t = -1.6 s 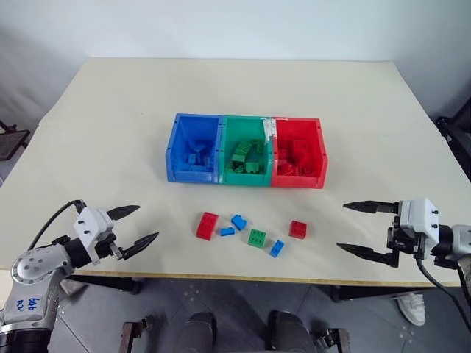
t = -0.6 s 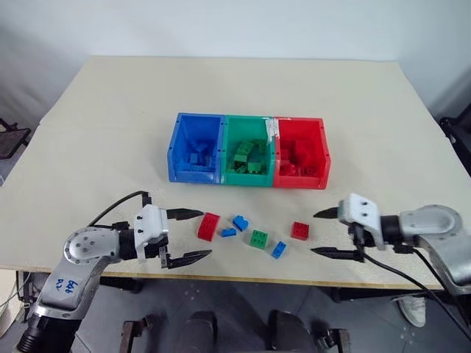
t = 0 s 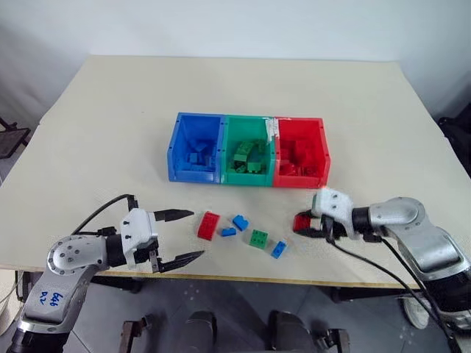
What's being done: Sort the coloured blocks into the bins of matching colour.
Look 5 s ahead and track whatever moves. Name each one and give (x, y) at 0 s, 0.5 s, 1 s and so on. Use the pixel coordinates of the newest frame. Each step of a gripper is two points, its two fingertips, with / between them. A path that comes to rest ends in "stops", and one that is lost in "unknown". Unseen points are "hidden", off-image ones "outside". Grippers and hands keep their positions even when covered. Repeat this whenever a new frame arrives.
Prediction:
small square red block: (302, 224) (297, 184) (292, 153) (288, 155) (293, 156) hidden hidden hidden (287, 154) stops
long curved red block: (208, 226) (208, 226) (207, 226) (203, 226) (206, 225) (203, 226) stops
rectangular blue block: (278, 249) (279, 250) (278, 249) (274, 247) (270, 237) (231, 182) (192, 144) (182, 149) stops
stepped blue block: (240, 222) (240, 222) (239, 222) (235, 221) (238, 221) (235, 221) stops
small narrow blue block: (228, 232) (228, 232) (227, 232) (224, 231) (226, 231) (223, 231) stops
square green block: (258, 239) (259, 239) (258, 239) (254, 237) (257, 237) (254, 237) (250, 237) (249, 237) (253, 237) (252, 235) (246, 228)
left gripper: (194, 213)/(205, 251) (182, 204)/(196, 240) (180, 199)/(195, 233) (208, 207)/(216, 245) (189, 215)/(199, 251) (160, 214)/(180, 243) (146, 214)/(170, 240) (178, 201)/(196, 232) (201, 202)/(211, 237) (195, 213)/(203, 249) (183, 216)/(196, 251)
right gripper: (297, 215)/(294, 231) (303, 169)/(290, 191) (313, 150)/(297, 178) (321, 221)/(320, 257) (264, 219)/(263, 251) (228, 169)/(224, 192) (201, 138)/(194, 155) (259, 157)/(250, 185) (307, 202)/(301, 235) (260, 218)/(255, 252) (257, 218)/(254, 230)

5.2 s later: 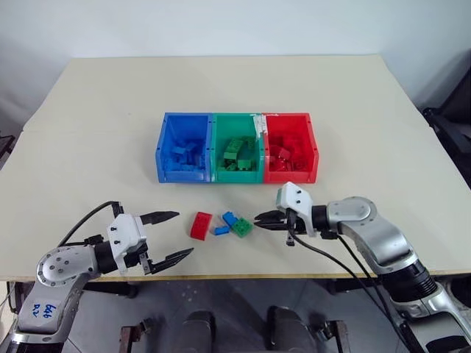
long curved red block: (200, 226) (200, 226) (200, 226) (198, 227) (196, 228) (198, 227) (201, 226) (204, 221) (207, 218) stops
stepped blue block: (230, 219) (230, 219) (228, 219) (226, 218) (223, 220) (225, 219) (229, 219) (232, 218) (234, 217) (237, 214) (241, 202)
small narrow blue block: (221, 230) (221, 230) (220, 231) (218, 231) (216, 232) (218, 231) (221, 230) (228, 230) (234, 225) (236, 221) (241, 208)
square green block: (241, 227) (241, 228) (239, 229) (243, 200) (237, 156) (237, 147) (241, 147) (245, 146) stops
left gripper: (180, 213)/(194, 248) (178, 213)/(194, 246) (179, 213)/(194, 247) (175, 210)/(191, 244) (157, 206)/(178, 236) (159, 203)/(177, 234) (203, 195)/(208, 229) (235, 202)/(232, 227) (239, 207)/(233, 224) (240, 207)/(234, 219) (243, 196)/(239, 207)
right gripper: (254, 218)/(253, 224) (244, 217)/(246, 245) (239, 219)/(239, 242) (246, 191)/(240, 211) (245, 134)/(228, 159) (278, 174)/(270, 207) (306, 208)/(300, 246) (314, 216)/(305, 254) (315, 216)/(305, 253) (315, 215)/(305, 251) (312, 213)/(302, 249)

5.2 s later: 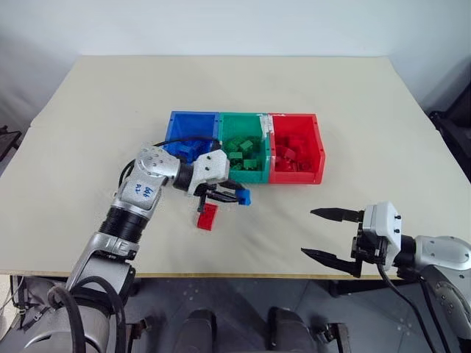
stepped blue block: (243, 195) (231, 212) (233, 215) (235, 212) (230, 184) (197, 143) (197, 152) (198, 152) (199, 152) (202, 152) hidden
small narrow blue block: (244, 201) (232, 219) (236, 230) (238, 235) (237, 234) (237, 234) (235, 235) (236, 233) (237, 232) (241, 226) (219, 167)
left gripper: (245, 189)/(241, 200) (233, 207)/(230, 218) (238, 205)/(235, 226) (238, 205)/(237, 223) (228, 177)/(230, 190) (181, 144)/(192, 157) (121, 182)/(143, 208) (164, 198)/(178, 218) (206, 214)/(214, 228) (243, 221)/(245, 230) (218, 154)/(225, 164)
right gripper: (310, 212)/(300, 249) (306, 207)/(297, 244) (305, 206)/(296, 242) (304, 205)/(295, 241) (303, 198)/(293, 235) (310, 179)/(295, 213) (308, 189)/(300, 225) (314, 197)/(303, 233) (319, 205)/(307, 241) (322, 207)/(309, 245) (315, 194)/(300, 228)

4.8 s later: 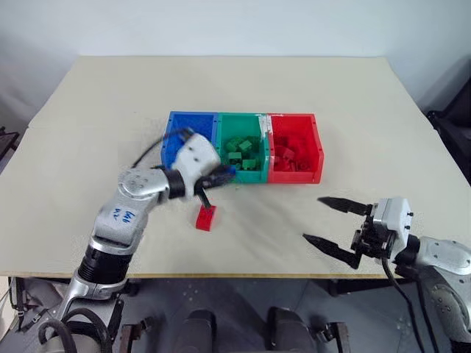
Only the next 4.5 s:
long curved red block: (205, 218) (205, 218) (203, 218) (205, 218) (222, 199) (242, 175) (263, 152) (278, 145) (284, 151) (292, 154)
small narrow blue block: (230, 171) (203, 161) (195, 161) (197, 160) hidden hidden hidden hidden (191, 162) (197, 160)
left gripper: (232, 167)/(234, 175) (196, 135)/(211, 147) (132, 176)/(156, 196) (167, 199)/(190, 220) (200, 186)/(218, 206) (226, 167)/(239, 186) (252, 148)/(261, 165) (236, 146)/(247, 165) (205, 155)/(216, 180) (171, 171)/(184, 196)
right gripper: (317, 199)/(302, 235) (313, 186)/(296, 219) (300, 189)/(288, 222) (292, 194)/(287, 229) (300, 198)/(292, 232) (310, 201)/(298, 234) (320, 204)/(304, 236) (330, 203)/(311, 234) (329, 201)/(311, 232) (323, 199)/(308, 230)

